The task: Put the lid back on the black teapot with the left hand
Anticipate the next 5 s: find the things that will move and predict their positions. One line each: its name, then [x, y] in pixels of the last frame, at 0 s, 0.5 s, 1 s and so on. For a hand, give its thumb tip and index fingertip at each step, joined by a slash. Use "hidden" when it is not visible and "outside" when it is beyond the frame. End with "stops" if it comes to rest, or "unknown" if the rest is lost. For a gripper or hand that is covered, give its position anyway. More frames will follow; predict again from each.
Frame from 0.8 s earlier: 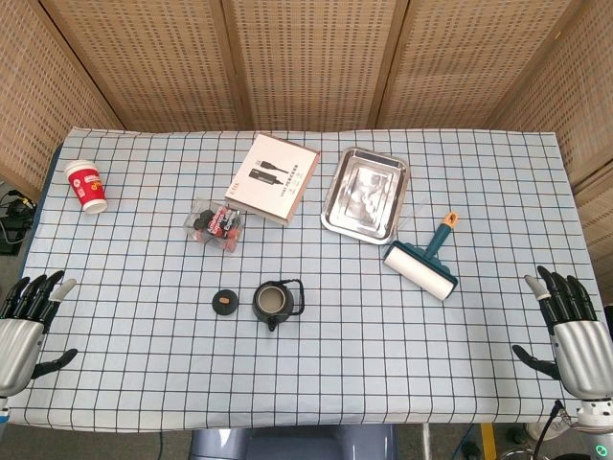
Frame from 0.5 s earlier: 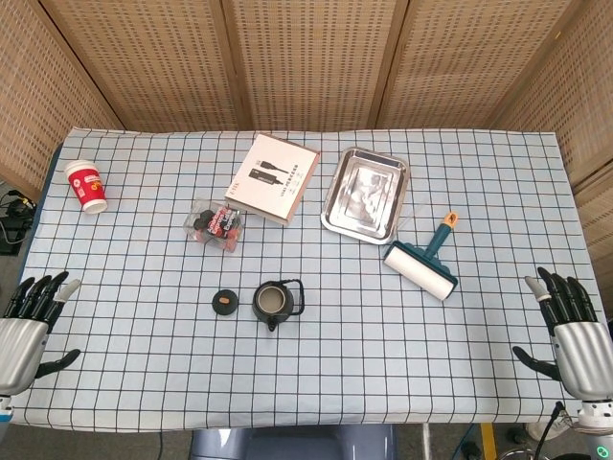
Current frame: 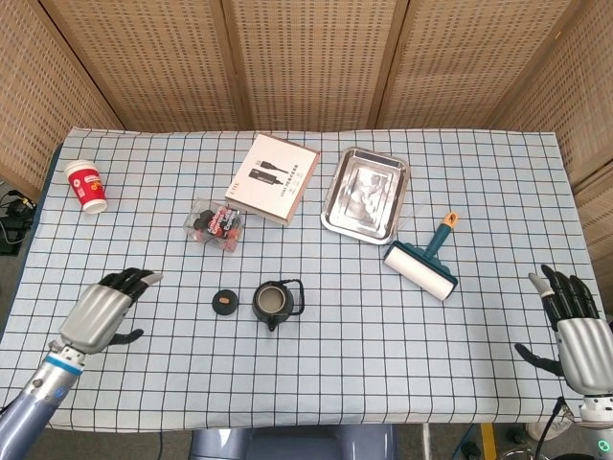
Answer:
black teapot lid: [225, 302] [225, 302] [225, 302] [223, 302] [226, 296] [257, 296] [273, 299] stops
left robot hand: [143, 332]/[162, 276] [201, 313]/[225, 275] [212, 317]/[233, 284] [222, 320]/[239, 291] [228, 312]/[241, 286] [256, 313]/[273, 286] [266, 316]/[293, 272] [270, 319]/[298, 268] [261, 321]/[289, 287] [254, 323]/[279, 301] [254, 324]/[276, 302]
right robot hand: [516, 345]/[530, 274] [519, 340]/[533, 270] [521, 339]/[535, 269] [523, 338]/[538, 268] [523, 338]/[539, 268] [527, 338]/[545, 268] stops

